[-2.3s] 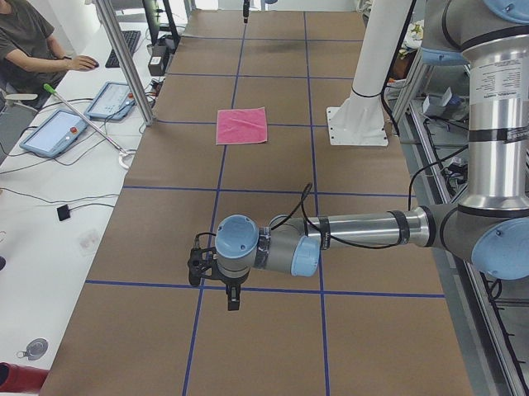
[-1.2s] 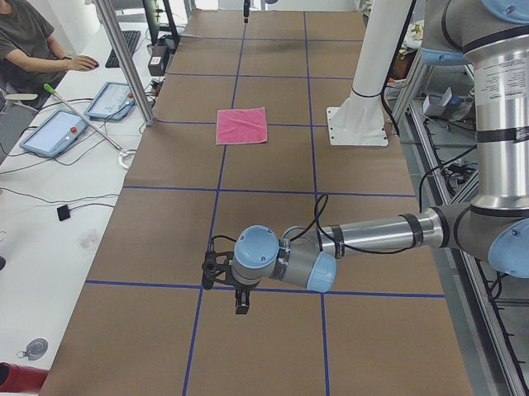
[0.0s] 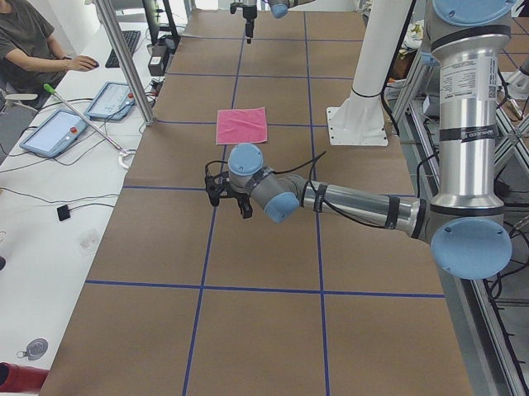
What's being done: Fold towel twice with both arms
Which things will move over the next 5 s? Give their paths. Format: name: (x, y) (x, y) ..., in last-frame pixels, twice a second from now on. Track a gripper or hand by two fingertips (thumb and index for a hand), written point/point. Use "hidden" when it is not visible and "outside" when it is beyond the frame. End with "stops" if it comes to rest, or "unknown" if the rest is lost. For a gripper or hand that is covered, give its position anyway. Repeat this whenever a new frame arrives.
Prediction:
robot's left gripper: (243, 213)/(236, 189) (248, 178)/(239, 158) (260, 150)/(250, 133) (271, 138)/(261, 123) (270, 134)/(259, 120) stops
robot's right gripper: (250, 43)/(252, 38) (251, 66)/(257, 60) (260, 85)/(267, 79) (261, 94)/(270, 89) (259, 102)/(269, 98) (259, 105)/(270, 101) (261, 108)/(270, 104) (262, 109)/(270, 105) (262, 109)/(269, 106) stops

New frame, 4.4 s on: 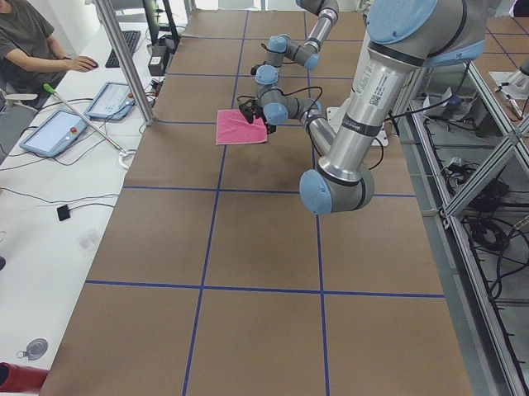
robot's left gripper: (268, 133)/(258, 119) (268, 132)/(258, 118) (268, 133)/(258, 119) (268, 132)/(258, 118) (271, 136)/(261, 122) (273, 142)/(263, 128) (274, 142)/(266, 131) (273, 141)/(267, 133) stops
robot's right gripper: (263, 109)/(268, 107) (265, 108)/(265, 108) (266, 105)/(266, 105) (269, 103)/(269, 103) (274, 102)/(274, 102) stops

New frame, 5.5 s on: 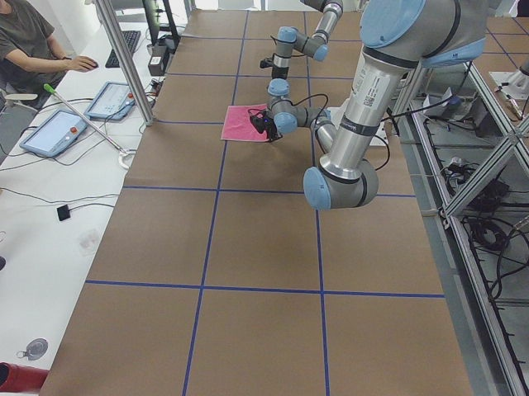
robot's left gripper: (271, 142)/(268, 138) (270, 138)/(270, 138) (270, 134)/(270, 134) (272, 126)/(272, 126) (270, 123)/(270, 123) (259, 124)/(259, 124) (251, 127)/(250, 127) (242, 129)/(242, 129) (237, 130)/(237, 130) (234, 130)/(234, 130) (233, 131)/(233, 131)
robot's right gripper: (275, 102)/(275, 102) (275, 102)/(275, 102) (275, 101)/(275, 101) (277, 97)/(277, 97) (275, 95)/(275, 95) (264, 95)/(264, 95) (257, 97)/(257, 97) (252, 97)/(252, 97) (245, 98)/(245, 98) (242, 98)/(242, 98) (240, 99)/(240, 99)

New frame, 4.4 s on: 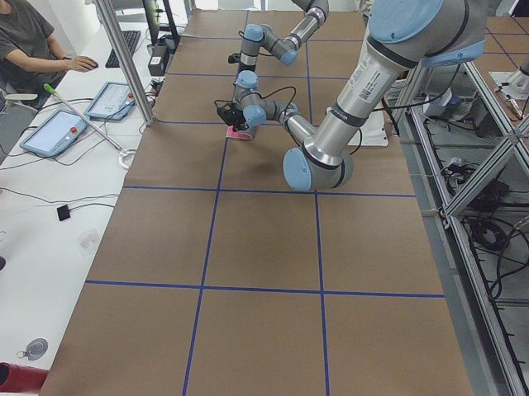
robot's left gripper: (235, 130)/(235, 130) (233, 131)/(233, 131) (231, 131)/(231, 131) (231, 131)/(231, 131) (231, 136)/(228, 133) (231, 135)/(220, 121) (229, 128)/(218, 114) stops
robot's right gripper: (242, 98)/(242, 98) (241, 99)/(241, 99) (239, 98)/(239, 98) (239, 98)/(239, 98) (239, 99)/(239, 99) (232, 98)/(240, 96) (240, 99)/(254, 98) (251, 107)/(263, 106) (251, 106)/(259, 106) (254, 106)/(255, 106) (259, 104)/(259, 104)

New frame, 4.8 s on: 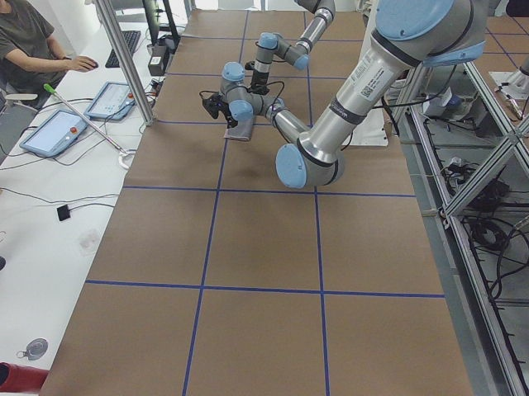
pink towel with grey underside: (241, 124) (251, 124) (262, 124) (269, 125) stops
robot's left gripper: (228, 127)/(217, 113) (229, 125)/(217, 111) (229, 125)/(218, 111) (230, 125)/(218, 111) (244, 122)/(232, 107) (276, 124)/(264, 109) (300, 128)/(289, 115) stops
robot's right gripper: (255, 105)/(255, 105) (272, 106)/(272, 106) (288, 112)/(288, 112) (290, 115)/(292, 114) (272, 104)/(285, 103) (253, 92)/(266, 90) (247, 90)/(260, 87) stops

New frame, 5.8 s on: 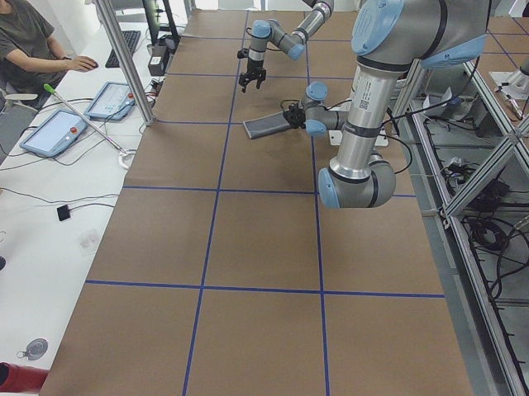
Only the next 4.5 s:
pink towel with grey underside: (269, 125) (269, 124) (267, 124) (261, 125) (255, 126) (249, 125) (246, 125) (243, 125) stops
hand on the left: (88, 60)/(98, 64) (88, 60)/(98, 64) (87, 60)/(97, 64) (85, 58)/(94, 62) (79, 60)/(86, 62) (65, 65)/(72, 65) (61, 71)/(68, 71) (57, 77)/(64, 78) (55, 80)/(62, 81) (55, 80)/(61, 82)
hand on the right: (66, 62)/(74, 64) (66, 62)/(74, 64) (66, 62)/(73, 64) (66, 62)/(73, 64) (66, 62)/(72, 64) (64, 64)/(70, 66) (63, 68)/(68, 70) (62, 72)/(66, 75) stops
robot's left gripper: (298, 126)/(293, 120) (295, 122)/(295, 121) (289, 114)/(289, 114) (272, 112)/(272, 112) (259, 114)/(259, 114) (248, 112)/(248, 112) (241, 111)/(241, 111) (237, 109)/(237, 109) (230, 111)/(230, 110) (223, 116)/(223, 116)

